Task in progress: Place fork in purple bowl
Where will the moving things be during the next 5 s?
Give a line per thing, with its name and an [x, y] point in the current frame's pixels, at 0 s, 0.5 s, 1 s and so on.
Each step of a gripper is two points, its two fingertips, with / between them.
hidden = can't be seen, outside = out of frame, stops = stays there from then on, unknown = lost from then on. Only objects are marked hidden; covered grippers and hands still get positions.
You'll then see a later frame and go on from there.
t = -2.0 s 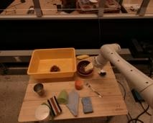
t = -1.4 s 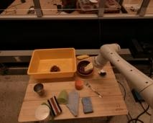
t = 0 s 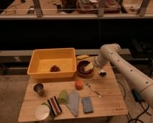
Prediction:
robot's right gripper: [98, 69]/[85, 71] [99, 71]/[87, 75] [102, 79]/[89, 84] [101, 81]/[88, 87] [99, 86]/[87, 91] [98, 85]/[89, 89] [98, 85]/[89, 89] [96, 86]/[90, 89] [95, 86]/[90, 89] [95, 87]/[89, 90] [93, 88]/[91, 89]

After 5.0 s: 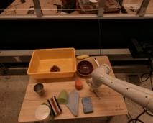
silver metal fork: [93, 89] [93, 89] [98, 87] [100, 80] [99, 72] [95, 67] [91, 64] [89, 63] [87, 63] [86, 63] [86, 64]
robot's right gripper: [93, 88]/[91, 89] [93, 88]/[92, 88] [97, 85]/[96, 85] [99, 77]/[98, 78] [99, 70]/[98, 70] [94, 65]/[93, 65] [90, 62]/[89, 62] [88, 61]/[87, 61] [86, 60]/[85, 60] [84, 60]/[84, 60] [84, 62]/[84, 62]

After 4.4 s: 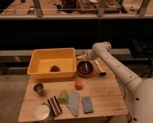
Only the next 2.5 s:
silver metal fork: [86, 63] [86, 64] [85, 65] [85, 66] stops
robot's right gripper: [85, 60]/[84, 60] [84, 61]/[84, 61] [85, 63]/[82, 63] [89, 63]/[79, 64] [90, 63]/[78, 64] [93, 61]/[81, 62]

